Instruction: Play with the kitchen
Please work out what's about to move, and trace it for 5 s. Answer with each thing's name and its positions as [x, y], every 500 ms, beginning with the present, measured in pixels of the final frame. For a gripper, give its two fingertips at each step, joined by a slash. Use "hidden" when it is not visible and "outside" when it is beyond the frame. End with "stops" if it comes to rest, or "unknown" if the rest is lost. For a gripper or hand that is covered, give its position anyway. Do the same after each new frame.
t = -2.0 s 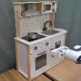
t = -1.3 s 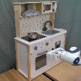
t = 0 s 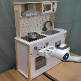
gripper: [39, 50]/[44, 47] [35, 49]/[40, 47] [33, 50]/[38, 48] [34, 51]/[40, 50] [36, 53]/[41, 52] [39, 55]/[44, 55] [41, 55]/[46, 56] [43, 55]/[47, 57] [45, 54]/[49, 57] [47, 54]/[50, 58] [49, 53]/[51, 58]

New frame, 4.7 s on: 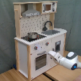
gripper: [48, 53]/[50, 58] [49, 52]/[51, 57] [51, 51]/[52, 57] [51, 50]/[51, 57] [52, 49]/[51, 56] [51, 49]/[50, 55] [48, 49]/[47, 55] [45, 50]/[44, 56] [44, 50]/[44, 56] [44, 51]/[44, 57] [45, 52]/[46, 58]

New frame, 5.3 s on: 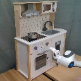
gripper: [46, 51]/[47, 57] [48, 49]/[48, 55] [49, 45]/[50, 52] [50, 41]/[51, 47] [51, 37]/[52, 43] [51, 33]/[52, 39] [52, 30]/[54, 36] [52, 27]/[55, 33] [52, 26]/[56, 31] [51, 26]/[55, 30] [49, 25]/[54, 28]

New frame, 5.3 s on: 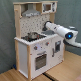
gripper: [49, 24]/[54, 26] [48, 22]/[54, 24] [49, 20]/[55, 21] [49, 18]/[55, 19] [48, 17]/[54, 17] [48, 17]/[53, 16] [47, 16]/[52, 15] [46, 15]/[52, 14] [45, 13]/[50, 12] [44, 12]/[49, 11] [43, 12]/[48, 11]

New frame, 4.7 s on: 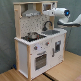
gripper: [44, 12]/[49, 11] [42, 12]/[47, 11] [41, 11]/[46, 11] [42, 12]/[48, 11] [44, 14]/[49, 14] [44, 16]/[50, 16] [45, 17]/[50, 18] [44, 19]/[50, 20] [43, 20]/[49, 22] [42, 22]/[48, 24] [41, 22]/[46, 26]

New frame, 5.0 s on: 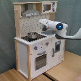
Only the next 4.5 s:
gripper: [41, 22]/[46, 26] [40, 23]/[45, 27] [39, 23]/[44, 28] [38, 24]/[43, 30] [38, 25]/[42, 31] [38, 27]/[42, 33] [38, 28]/[42, 34] [38, 29]/[41, 35] [37, 29]/[40, 35] [35, 30]/[39, 35]

